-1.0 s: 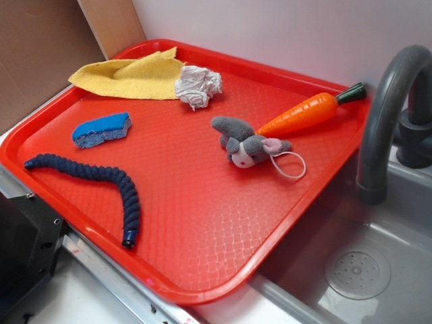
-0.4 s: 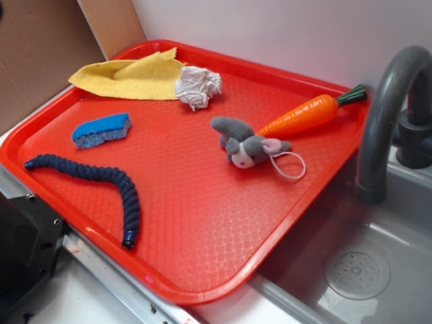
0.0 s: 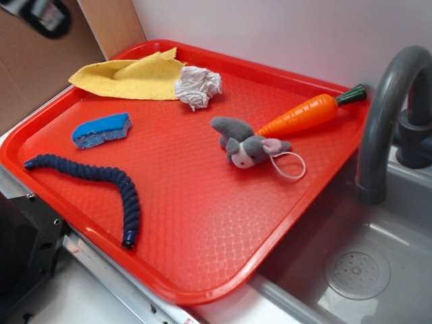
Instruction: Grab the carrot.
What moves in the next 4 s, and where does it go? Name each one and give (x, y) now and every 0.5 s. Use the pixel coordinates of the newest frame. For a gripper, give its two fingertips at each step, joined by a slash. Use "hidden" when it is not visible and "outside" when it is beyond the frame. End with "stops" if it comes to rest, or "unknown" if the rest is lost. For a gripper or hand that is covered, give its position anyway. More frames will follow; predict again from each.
orange toy carrot: (310, 113) (310, 113) (310, 113) (310, 113) (310, 113) (309, 112) (309, 112) (220, 51) (138, 4)
gray plush bunny: (248, 144) (248, 144) (248, 144) (248, 144) (248, 144) (248, 144) (248, 144) (234, 154) (228, 154)
robot's right gripper: (34, 17)/(62, 31) (149, 31)/(174, 46) (224, 53)/(250, 73) (277, 92)/(296, 118) (291, 118)/(304, 146) (295, 121)/(304, 144) (293, 123)/(301, 142) (207, 58)/(228, 70) (81, 7)/(108, 7)

